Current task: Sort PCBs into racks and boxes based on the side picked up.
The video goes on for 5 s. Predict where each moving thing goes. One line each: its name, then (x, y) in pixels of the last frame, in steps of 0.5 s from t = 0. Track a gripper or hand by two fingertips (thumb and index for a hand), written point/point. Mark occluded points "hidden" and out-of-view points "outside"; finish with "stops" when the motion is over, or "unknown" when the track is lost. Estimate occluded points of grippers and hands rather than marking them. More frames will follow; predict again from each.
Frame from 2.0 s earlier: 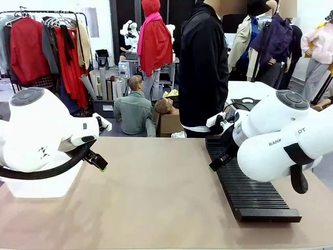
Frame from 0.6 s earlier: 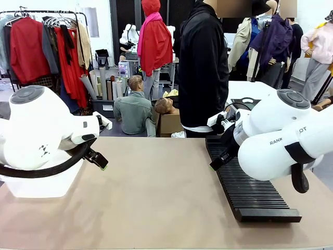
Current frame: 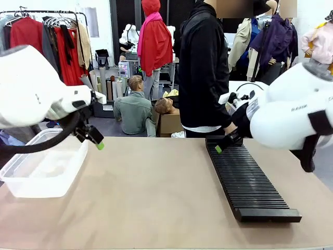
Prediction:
black tray: hidden (263, 111) (254, 106) (240, 103) (214, 109) (174, 118) (165, 120) (162, 121) (163, 120) stops
green circuit board: hidden hidden hidden (237, 106) (199, 113) (158, 120) (147, 122) (145, 121) (150, 119) (151, 115) (157, 109)
green circuit board: hidden hidden hidden (240, 99) (220, 108) (188, 117) (179, 119) (177, 119) (178, 119) stops
hand on the left: (240, 124)/(238, 130) (274, 118)/(271, 122) (255, 112)/(251, 116) (228, 107)/(224, 111) (181, 109)/(176, 114) (133, 114)/(132, 118) (147, 115)/(132, 119) (153, 116)/(135, 117) (153, 117)/(140, 114) (151, 111)/(143, 109) (156, 103)/(148, 104)
hand on the right: outside outside outside (251, 91)/(245, 94) (240, 99)/(235, 103) (214, 109)/(210, 117) (206, 113)/(201, 120) (203, 114)/(199, 121) (204, 114)/(200, 121) (206, 115)/(201, 122) (206, 118)/(201, 125)
robot's left gripper: (102, 147)/(86, 140) (96, 119)/(82, 121) (80, 96)/(69, 104) (55, 94)/(41, 108) (38, 91)/(24, 111) (35, 90)/(23, 110) (33, 91)/(22, 111) (8, 85)/(7, 110) (4, 87)/(6, 113) stops
robot's right gripper: (235, 139)/(218, 147) (236, 118)/(220, 120) (249, 112)/(236, 103) (277, 118)/(268, 101) (294, 126)/(286, 108) (297, 128)/(290, 110) (297, 128)/(290, 110) (299, 126)/(295, 106) stops

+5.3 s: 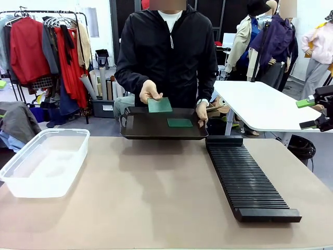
green circuit board: (160, 105) (158, 114) (156, 114) (155, 114) (154, 115) (154, 116) (154, 121) (153, 122) (153, 124) stops
hand on the left: (159, 98)/(151, 101) (157, 106)/(151, 105) (156, 105)/(149, 104) (155, 106)/(149, 105) (154, 107)/(148, 105) (153, 108)/(147, 107) (154, 112)/(148, 110) (153, 114)/(147, 112) (153, 115)/(147, 114) stops
robot's left gripper: (5, 87)/(6, 113) (5, 87)/(6, 113) (8, 86)/(10, 111) (39, 86)/(42, 110) (61, 101)/(63, 120) (81, 107)/(83, 122) (102, 108)/(104, 122) (119, 114)/(120, 128) (130, 114)/(131, 128) stops

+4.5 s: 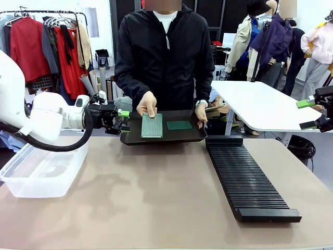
hand on the left: (152, 117)/(146, 115) (152, 117)/(146, 115) (151, 117)/(145, 115) (150, 117)/(144, 115) (151, 118)/(144, 116) (151, 119)/(145, 117) (152, 120)/(145, 117) (152, 119)/(146, 117) (152, 119)/(145, 117) (150, 119)/(143, 118) (139, 118)/(134, 120)
robot's left gripper: (130, 116)/(132, 129) (130, 116)/(132, 129) (134, 117)/(135, 130) (138, 122)/(140, 132) (144, 124)/(146, 134) (147, 122)/(149, 132) (152, 127)/(153, 131) (153, 128)/(153, 128) stops

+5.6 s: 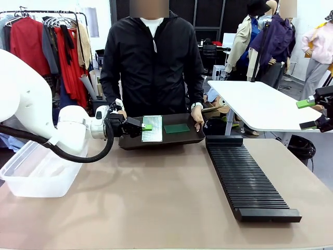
black tray: (161, 131) (163, 126) (164, 124) stops
green circuit board: (152, 129) (152, 129) (131, 124) (104, 119) (78, 117) (62, 127) (59, 135) (62, 145) (64, 153) (63, 158) (61, 161)
green circuit board: (176, 128) (178, 124) (179, 123) stops
hand on the right: (201, 122)/(198, 130) (203, 118)/(199, 125) (205, 117)/(201, 124) (207, 117)/(203, 125) (208, 118)/(204, 125) (207, 117)/(203, 125) (207, 117)/(203, 124) (206, 117)/(202, 124) (201, 116)/(200, 122) (189, 113)/(196, 116) (174, 114)/(193, 119)
robot's left gripper: (153, 128)/(153, 128) (153, 128)/(153, 128) (141, 121)/(142, 121) (109, 115)/(109, 115) (77, 117)/(77, 117) (63, 128)/(62, 128) (61, 135)/(61, 135) (65, 146)/(65, 146) (67, 155)/(66, 155) (66, 158)/(65, 158) (69, 157)/(61, 159)

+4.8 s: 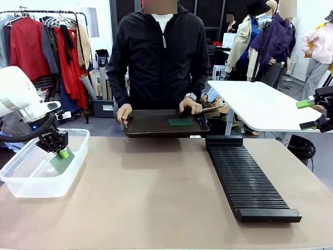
black tray: (166, 123) (166, 123) (166, 123) (166, 123) (168, 122) (170, 122) (173, 123) (173, 124) (173, 124) (171, 124) (168, 123)
green circuit board: (62, 160) (60, 164) (58, 167) stops
green circuit board: (181, 121) (179, 121) (176, 120) (178, 120) (180, 118) (178, 119) (177, 120) (179, 120) (177, 115) (170, 109) (165, 111)
hand on the left: (124, 118)/(124, 123) (124, 118)/(124, 123) (124, 118)/(124, 123) (125, 117)/(125, 123) (126, 117)/(125, 122) (128, 117)/(128, 123) (130, 118)/(130, 123) (131, 119)/(131, 124) (131, 119)/(131, 124) (129, 118)/(129, 124) (127, 119)/(126, 124)
hand on the right: (181, 111)/(194, 113) (170, 114)/(191, 121) (165, 115)/(190, 123) (170, 116)/(191, 121) (177, 115)/(192, 119) (178, 115)/(188, 118) (179, 115)/(185, 116) (180, 114)/(185, 115) (177, 109)/(183, 110) (170, 104)/(176, 105) (163, 104)/(170, 106)
robot's left gripper: (68, 158)/(63, 159) (70, 152)/(56, 155) (67, 142)/(47, 145) (67, 142)/(47, 145) (67, 142)/(47, 145) (74, 122)/(61, 132) (69, 105)/(68, 119) (71, 97)/(76, 114) (72, 94)/(77, 112) stops

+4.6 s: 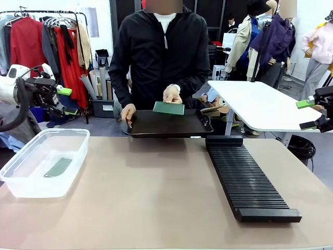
black tray: (170, 123) (168, 123) (163, 124) (163, 123) (164, 124) (165, 124) stops
green circuit board: (169, 108) (164, 111) (160, 117) (161, 116) (163, 117) (164, 118) (165, 119) (166, 118) (167, 119) stops
hand on the left: (128, 118)/(128, 124) (126, 119)/(126, 124) (122, 120)/(121, 126) (121, 120)/(121, 126) (122, 120)/(121, 125) (123, 120)/(122, 125) stops
hand on the right: (168, 103)/(174, 104) (162, 105)/(169, 106) (159, 110)/(165, 111) (159, 109)/(165, 110) (161, 110)/(167, 111) (163, 111)/(169, 112) (165, 111)/(171, 112) (166, 111)/(172, 112) stops
robot's right gripper: (300, 127)/(297, 106) (300, 127)/(297, 106) (300, 127)/(297, 106) (300, 127)/(297, 106) (278, 126)/(276, 106) (255, 127)/(254, 107) (235, 126)/(234, 108) (213, 123)/(212, 106) (201, 124)/(199, 108) (190, 123)/(188, 107) (185, 122)/(184, 105)

